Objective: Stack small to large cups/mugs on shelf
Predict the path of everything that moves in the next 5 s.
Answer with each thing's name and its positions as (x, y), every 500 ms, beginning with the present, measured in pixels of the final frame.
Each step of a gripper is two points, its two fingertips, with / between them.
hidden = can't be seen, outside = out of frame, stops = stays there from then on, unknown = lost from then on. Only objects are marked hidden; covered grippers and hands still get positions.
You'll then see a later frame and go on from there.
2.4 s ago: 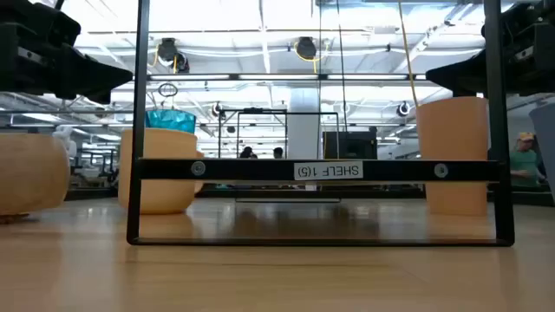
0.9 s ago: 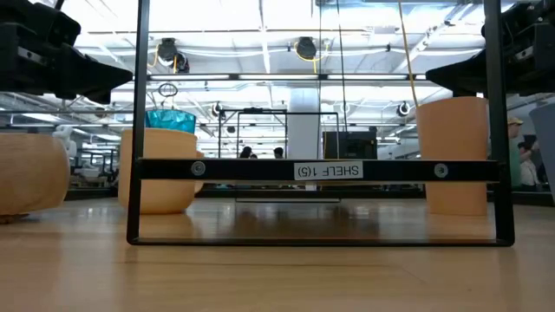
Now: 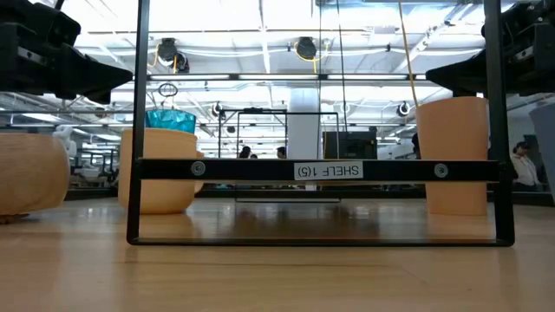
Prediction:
robot's left gripper: (132, 77)/(131, 76) (132, 77)/(131, 76) (132, 77)/(131, 76) (132, 77)/(131, 76) (132, 77)/(131, 76) (132, 77)/(131, 76) (132, 77)/(131, 76) (132, 77)/(131, 76) (132, 77)/(131, 76) (132, 77)/(131, 76) (127, 49)/(125, 48)
robot's right gripper: (427, 98)/(427, 98) (427, 98)/(427, 98) (427, 98)/(427, 98) (426, 92)/(426, 92) (427, 83)/(427, 83) (420, 44)/(420, 44) (411, 5)/(411, 5) outside outside stops

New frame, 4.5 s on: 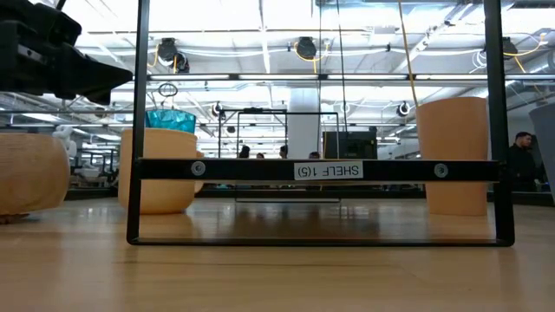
robot's left gripper: (132, 77)/(131, 76) (127, 49)/(125, 48) outside outside outside outside outside outside outside outside (156, 48)/(152, 46)
robot's right gripper: outside outside outside outside outside outside outside (389, 0)/(389, 0) (379, 45)/(379, 45) (385, 45)/(385, 45) (388, 57)/(388, 57)

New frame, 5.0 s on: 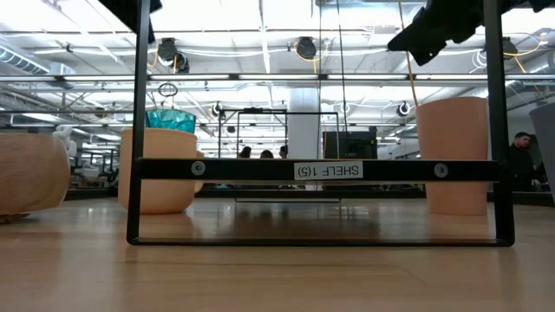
translucent blue faceted cup: (171, 159) (171, 159) (171, 159) (171, 159) (171, 159) (169, 157) (185, 109) (204, 62) (222, 28) (232, 14) (238, 7)
robot's left gripper: (156, 48)/(152, 46) (177, 91)/(167, 90) (175, 109)/(167, 108) (171, 111)/(164, 112) (162, 120)/(158, 120) (159, 120)/(159, 120) (169, 80)/(169, 80) (177, 19)/(176, 19) outside outside outside
robot's right gripper: (388, 57)/(388, 57) (391, 74)/(391, 74) (389, 70)/(389, 70) (388, 70)/(388, 70) (388, 70)/(388, 70) (388, 69)/(388, 69) (388, 69)/(388, 69) (386, 72)/(386, 72) (386, 53)/(386, 53) (388, 44)/(388, 44) (380, 49)/(380, 49)

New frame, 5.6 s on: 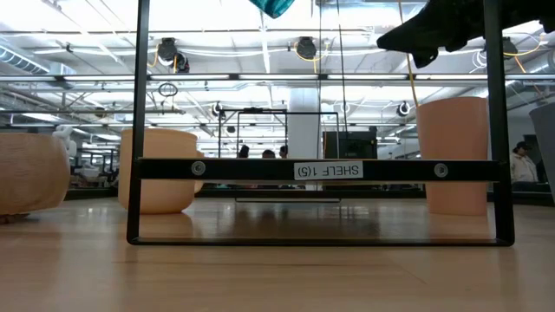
translucent blue faceted cup: (245, 0) (257, 0) (255, 22) (257, 34) (269, 34) (274, 39) (278, 40) (283, 37) (287, 34) (290, 42) (297, 53)
robot's left gripper: outside outside outside outside outside (234, 7)/(233, 8) (242, 2)/(241, 2) (242, 2)/(240, 3) outside outside outside
robot's right gripper: (377, 54)/(377, 54) (365, 36)/(364, 37) (331, 22)/(327, 41) (290, 36)/(292, 60) (286, 37)/(284, 63) (285, 41)/(283, 63) (285, 40)/(284, 66) (286, 45)/(285, 66) (287, 46)/(285, 67) (290, 61)/(289, 79) (296, 80)/(296, 91)

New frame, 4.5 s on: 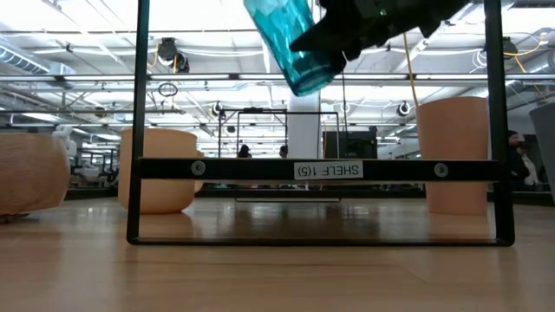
translucent blue faceted cup: (290, 42) (297, 53) (305, 62) (309, 72) (311, 81) (312, 91) (311, 100) (311, 105) (310, 107) (310, 111) (309, 118)
robot's left gripper: outside outside (265, 35)/(264, 36) (268, 40)/(271, 38) (271, 42)/(276, 38) (263, 24)/(268, 20) (263, 24)/(268, 21) (263, 27)/(267, 23) (263, 25)/(267, 22) (264, 21)/(269, 19) (265, 21)/(269, 18)
robot's right gripper: (290, 61)/(289, 79) (296, 80)/(296, 91) (303, 86)/(300, 95) (317, 89)/(315, 96) (319, 100)/(316, 105) (313, 115)/(309, 121) (311, 127)/(305, 134) (311, 131)/(306, 138) (309, 137)/(306, 140) (307, 136)/(305, 140) (305, 151)/(304, 154)

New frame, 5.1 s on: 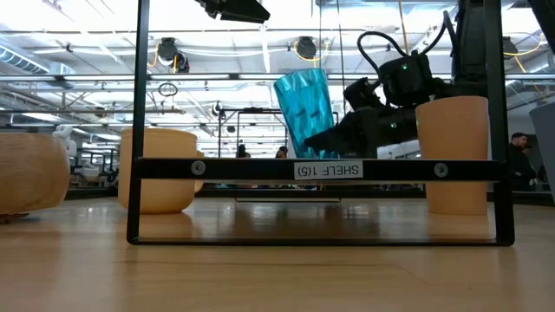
tall peach cup: (454, 155) (454, 155) (454, 155) (454, 155) (455, 155) (460, 154) (463, 154) stops
robot's left gripper: (265, 21)/(269, 18) (265, 21)/(269, 18) (265, 21)/(269, 18) (265, 21)/(269, 18) (264, 23)/(268, 20) (264, 22)/(269, 19) (264, 23)/(268, 20) (264, 22)/(269, 19) (264, 23)/(268, 19) (263, 25)/(266, 22) (252, 48)/(255, 45)
robot's right gripper: (305, 153)/(304, 156) (307, 155)/(306, 158) (309, 154)/(307, 160) (310, 157)/(308, 163) (322, 153)/(318, 160) (338, 148)/(332, 154) (351, 155)/(348, 157) (342, 149)/(341, 153) (338, 144)/(337, 147) (349, 122)/(347, 127) (375, 89)/(372, 99)

